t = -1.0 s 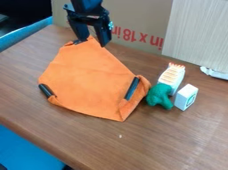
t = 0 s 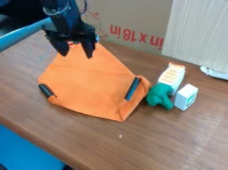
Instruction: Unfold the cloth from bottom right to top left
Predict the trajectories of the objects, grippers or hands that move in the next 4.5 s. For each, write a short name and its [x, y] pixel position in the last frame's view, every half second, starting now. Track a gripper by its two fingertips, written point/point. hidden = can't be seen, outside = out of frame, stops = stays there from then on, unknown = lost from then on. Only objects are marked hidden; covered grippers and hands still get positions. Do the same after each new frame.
black robot gripper: [64, 56]/[89, 58] [54, 64]/[81, 61] [44, 75]/[70, 65] [40, 87]/[66, 77] [42, 90]/[67, 81] [41, 93]/[67, 83] [41, 96]/[62, 87] [46, 95]/[58, 90] [52, 84]/[59, 81] [51, 71]/[61, 66]

